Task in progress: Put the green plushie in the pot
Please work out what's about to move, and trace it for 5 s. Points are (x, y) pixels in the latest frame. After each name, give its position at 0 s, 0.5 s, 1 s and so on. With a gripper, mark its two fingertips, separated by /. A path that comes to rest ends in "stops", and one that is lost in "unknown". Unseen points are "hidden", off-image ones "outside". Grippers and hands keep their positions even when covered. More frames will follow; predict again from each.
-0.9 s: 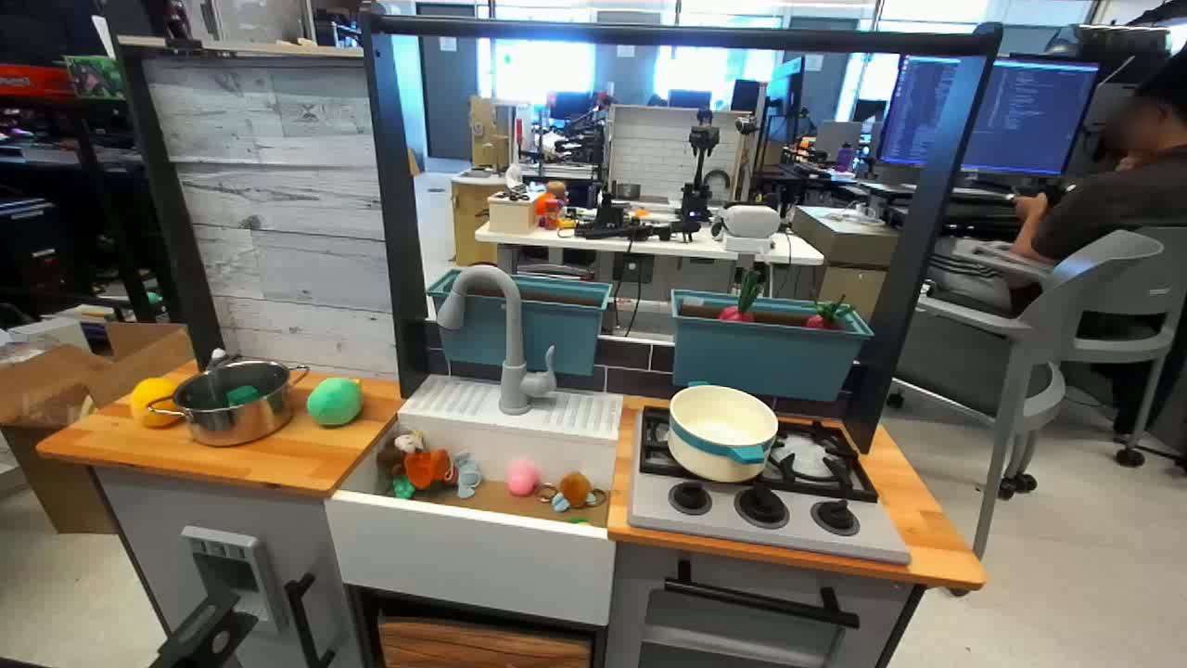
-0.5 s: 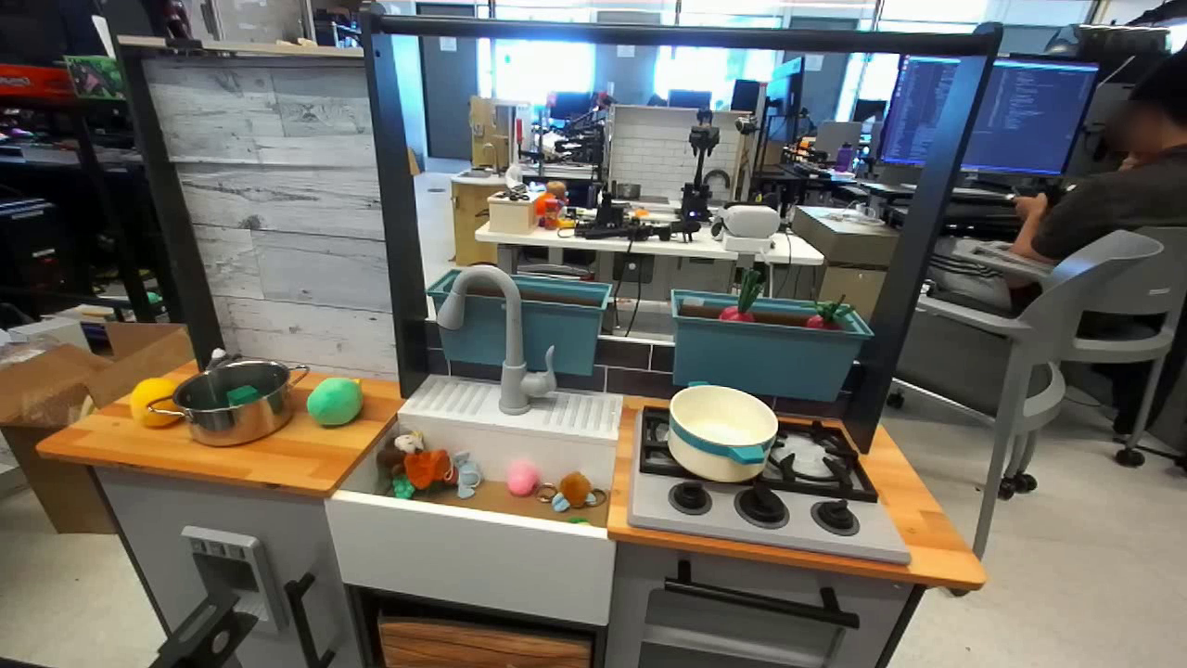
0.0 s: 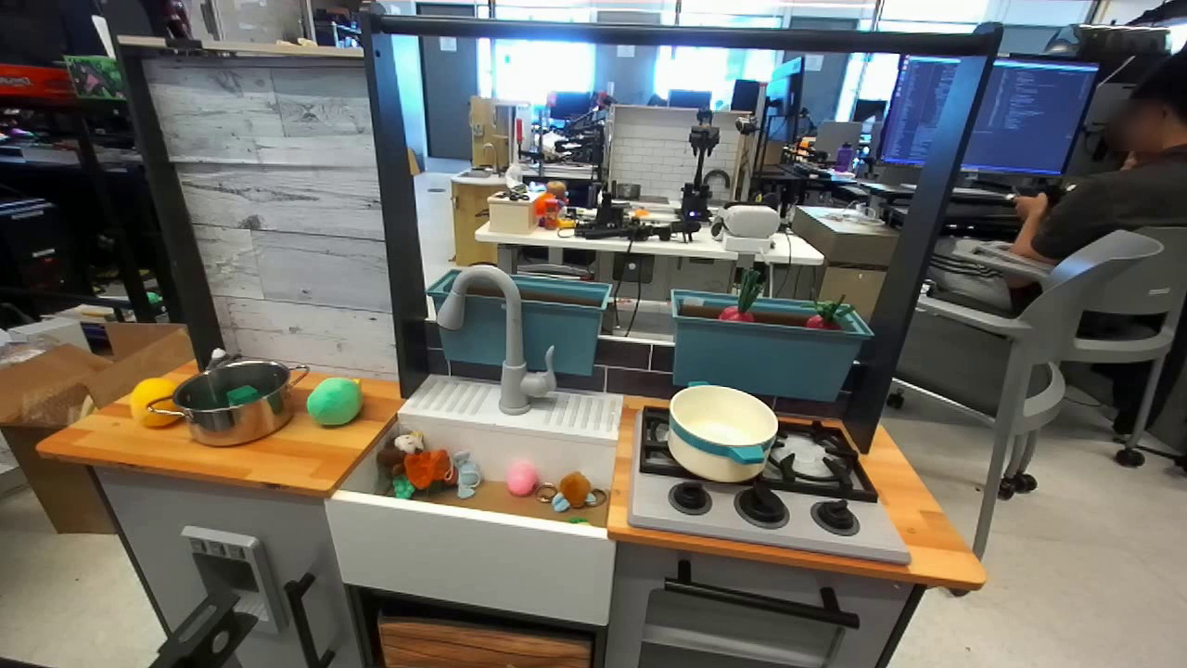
robot gripper: outside outside outside (189, 147)/(104, 122) (286, 195)/(214, 168) (329, 247)/(268, 219) (343, 295)/(292, 267) (352, 337)/(310, 308) (351, 366)/(314, 337) (351, 396)/(319, 365) (347, 404)/(323, 376)

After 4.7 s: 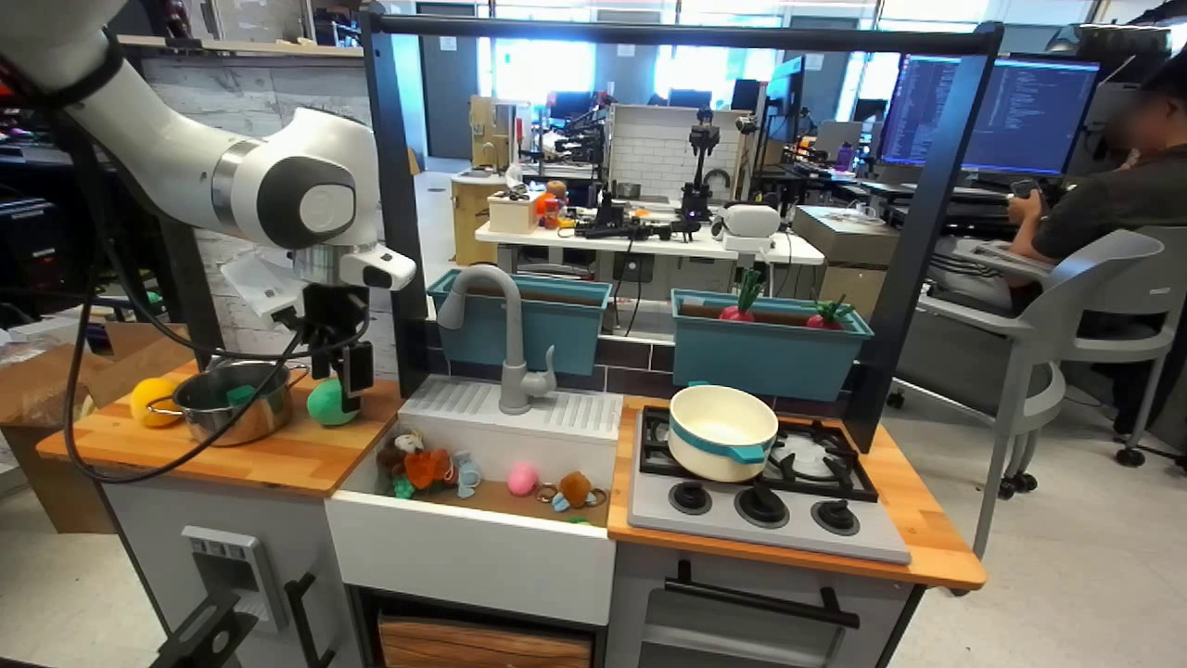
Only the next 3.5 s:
green round plushie: (334, 401) (334, 402) (334, 402) (299, 388) (241, 364) (184, 339) (215, 379) (233, 403)
robot gripper: (351, 406)/(321, 375) (345, 403)/(324, 377) (340, 400)/(327, 379) (304, 384)/(294, 367) (247, 360)/(237, 344) (191, 336)/(180, 321) (191, 356)/(150, 330) (200, 358)/(147, 323)

